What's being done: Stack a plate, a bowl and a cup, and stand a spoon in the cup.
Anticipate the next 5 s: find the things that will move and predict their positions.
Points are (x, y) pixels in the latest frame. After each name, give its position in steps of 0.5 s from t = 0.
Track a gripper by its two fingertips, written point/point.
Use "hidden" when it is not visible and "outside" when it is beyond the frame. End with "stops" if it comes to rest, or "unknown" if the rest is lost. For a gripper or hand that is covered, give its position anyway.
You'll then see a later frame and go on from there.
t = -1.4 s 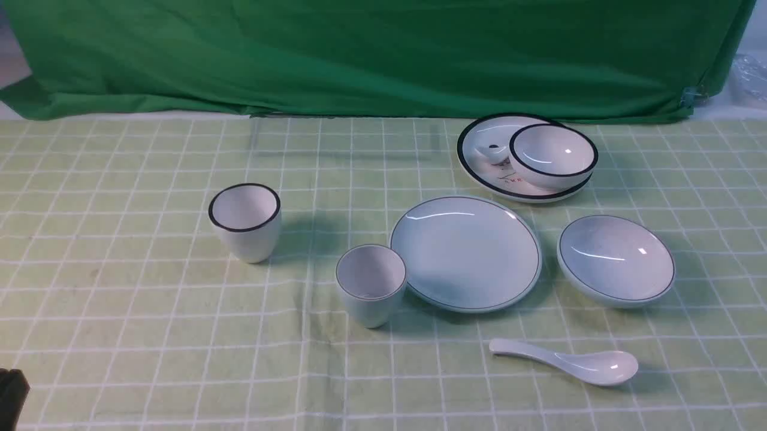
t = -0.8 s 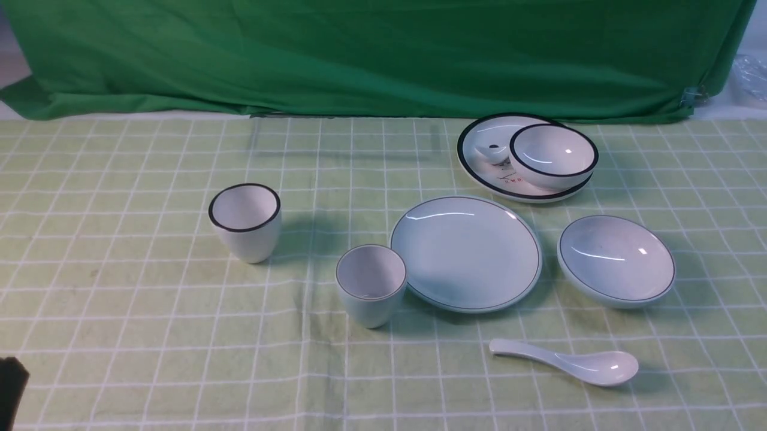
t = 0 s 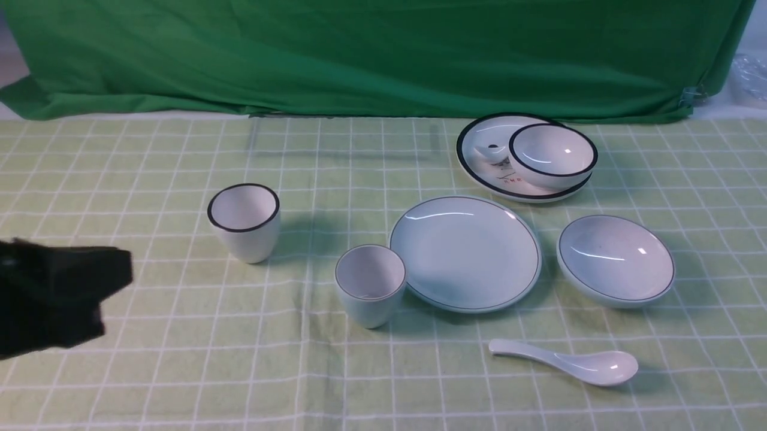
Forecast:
pale blue bowl: (616, 261) (616, 261) (616, 261) (616, 261) (619, 259) (578, 245) (510, 222) (484, 233) (473, 243) stops
robot's left gripper: (123, 263)/(125, 263) (253, 289)/(255, 290) (256, 289)/(258, 291) (230, 279)/(232, 281) (230, 281)/(232, 283) (228, 282)/(230, 284) (227, 282)/(229, 284) (227, 281)/(229, 283) (222, 273)/(224, 275) (335, 308)/(336, 310) (377, 275)/(398, 303)
robot's right gripper: outside outside (750, 326)/(765, 324) (606, 287)/(635, 268) (570, 305)/(591, 286) (586, 273)/(592, 268) (465, 241)/(470, 234) (445, 263)/(449, 257) (433, 274)/(458, 246) (532, 247)/(543, 235) (677, 311)/(685, 304)

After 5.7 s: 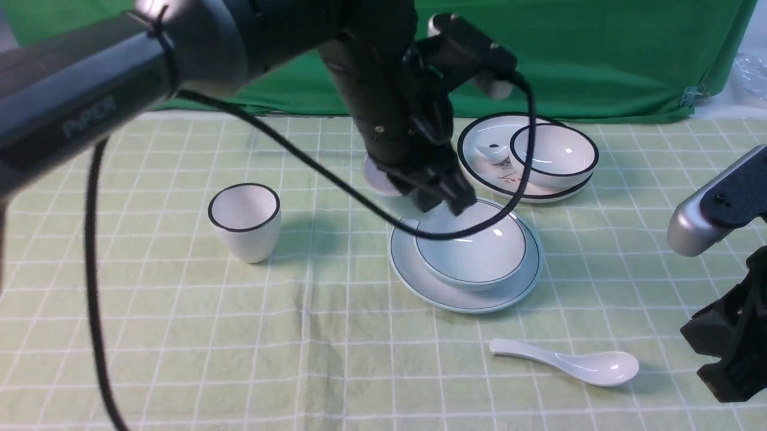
pale blue cup: (395, 176) (461, 218) (472, 228) stops
white ceramic soup spoon: (566, 363) (566, 363) (566, 363) (566, 363) (566, 363) (552, 309) (528, 220) (502, 155) (471, 183) (470, 193) (470, 193)
robot's left gripper: (430, 200)/(433, 203) (478, 238)/(481, 241) (470, 235)/(484, 252) (467, 101)/(488, 115) (301, 234)/(302, 235) (271, 276)/(272, 277) (266, 257)/(266, 257) (277, 234)/(278, 234) (279, 231)/(280, 231) (154, 195)/(155, 196) (137, 347)/(137, 347)
robot's right gripper: (693, 333)/(705, 323) (693, 336)/(707, 323) (682, 336)/(708, 314) (594, 380)/(612, 341) (521, 373)/(530, 340) (517, 358)/(520, 343) (526, 263)/(539, 254) (489, 111)/(504, 108) (456, 160)/(473, 155) (492, 126)/(530, 116) (627, 311)/(633, 308)

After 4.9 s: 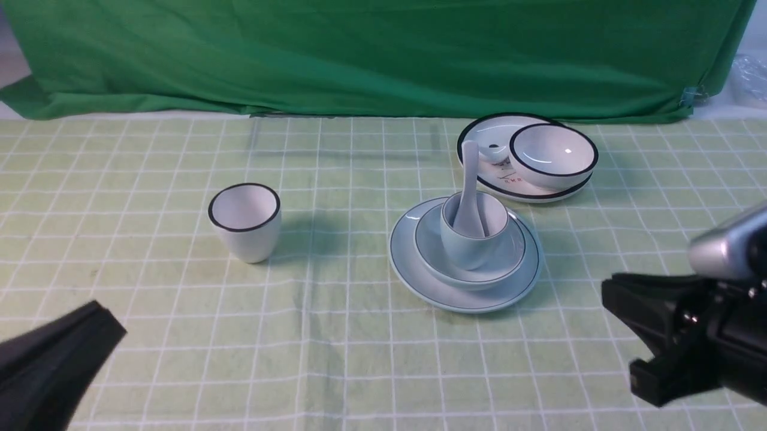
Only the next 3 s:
robot's left gripper: (110, 316)/(111, 317) outside outside outside (174, 426)/(175, 426) (17, 374)/(18, 374) (21, 381)/(22, 381)
robot's right gripper: (606, 285)/(615, 280) (654, 331)/(660, 327) outside outside outside stops

